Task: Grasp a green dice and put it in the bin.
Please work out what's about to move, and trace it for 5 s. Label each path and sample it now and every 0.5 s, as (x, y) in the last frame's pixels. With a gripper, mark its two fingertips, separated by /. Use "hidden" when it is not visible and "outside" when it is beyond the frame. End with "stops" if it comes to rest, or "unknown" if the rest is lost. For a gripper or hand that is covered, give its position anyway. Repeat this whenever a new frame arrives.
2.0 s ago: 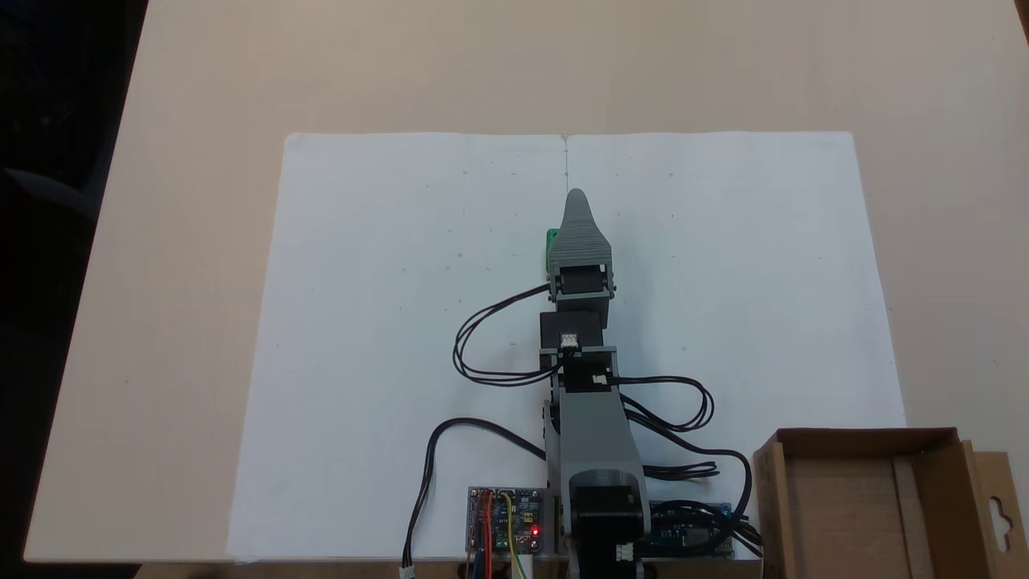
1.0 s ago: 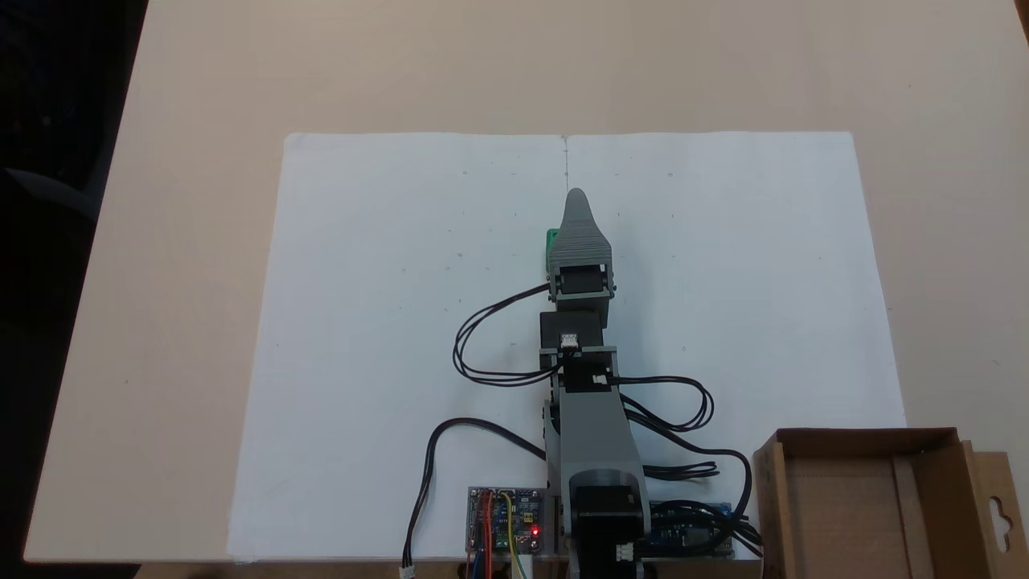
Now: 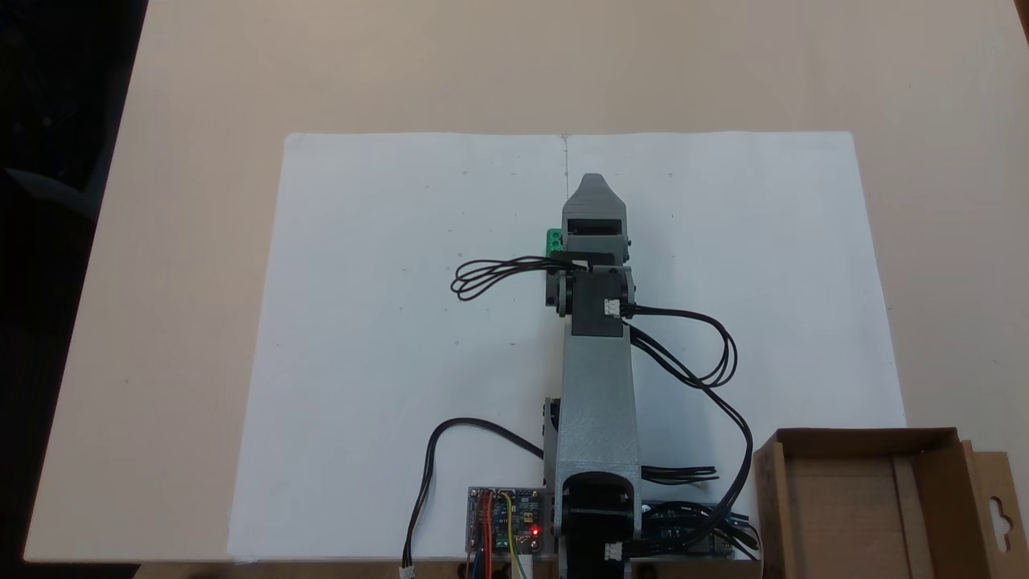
gripper: (589, 160)/(586, 215) (582, 194)/(581, 250) (575, 197)/(570, 250) (567, 192)/(564, 243) (566, 194)/(563, 243) (567, 201)/(562, 248) (565, 209)/(559, 255) (564, 212)/(558, 256) (563, 214)/(557, 255) stops

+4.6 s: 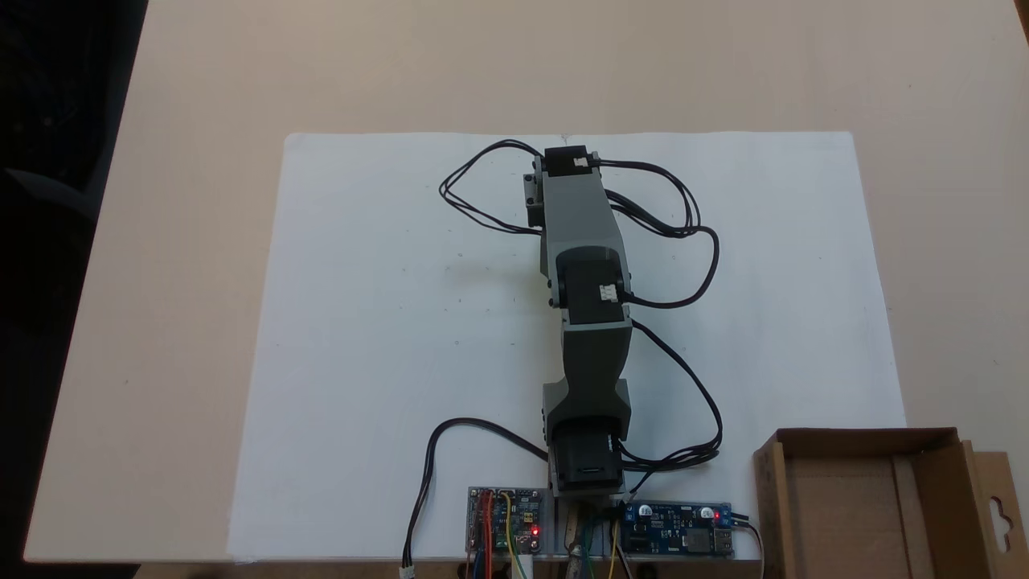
gripper: (562, 221)/(557, 255) (563, 223)/(559, 255) (606, 197)/(598, 220) (816, 155)/(792, 177) (1006, 371)/(966, 380) (974, 482)/(936, 488) (976, 491)/(910, 497) (1000, 420)/(931, 437) (1019, 110)/(957, 161) (698, 4)/(679, 69) (607, 115)/(599, 167)

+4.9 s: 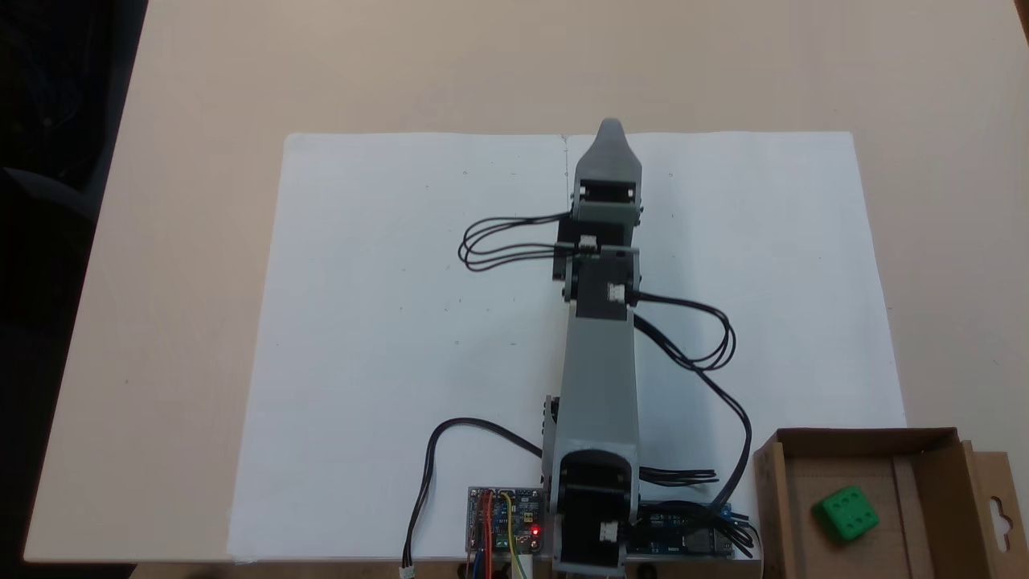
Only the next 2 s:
gripper: (608, 102)/(600, 156) (585, 175)/(581, 219) (584, 189)/(580, 223) (589, 180)/(584, 200) (588, 181)/(582, 196)

